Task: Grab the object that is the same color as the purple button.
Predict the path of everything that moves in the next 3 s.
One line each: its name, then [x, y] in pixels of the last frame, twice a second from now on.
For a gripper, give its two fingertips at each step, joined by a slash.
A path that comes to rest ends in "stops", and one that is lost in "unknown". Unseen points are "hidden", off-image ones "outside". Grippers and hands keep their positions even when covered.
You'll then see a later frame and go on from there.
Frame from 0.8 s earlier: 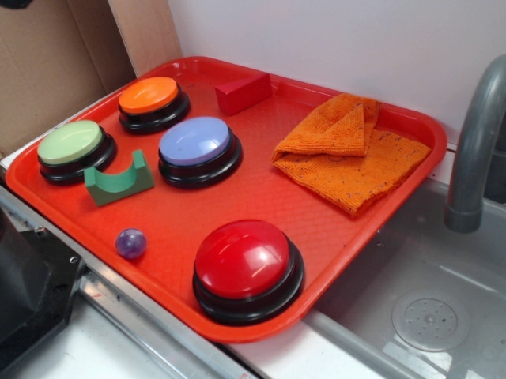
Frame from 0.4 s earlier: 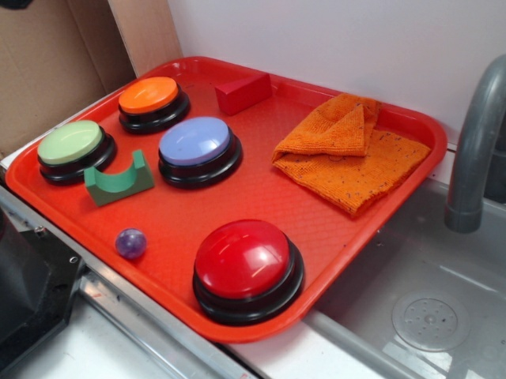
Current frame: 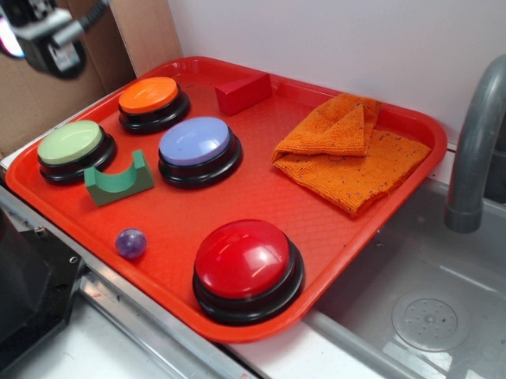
purple marble: [131, 243] [131, 243] [131, 243] [129, 232] [118, 175] [106, 118] [100, 84]
robot's right gripper: [25, 49]/[66, 63] [64, 130]/[109, 148] [86, 192]/[129, 215] [117, 234]/[156, 262] [119, 240]/[147, 261] [108, 174]/[137, 187] [93, 39]/[125, 45]

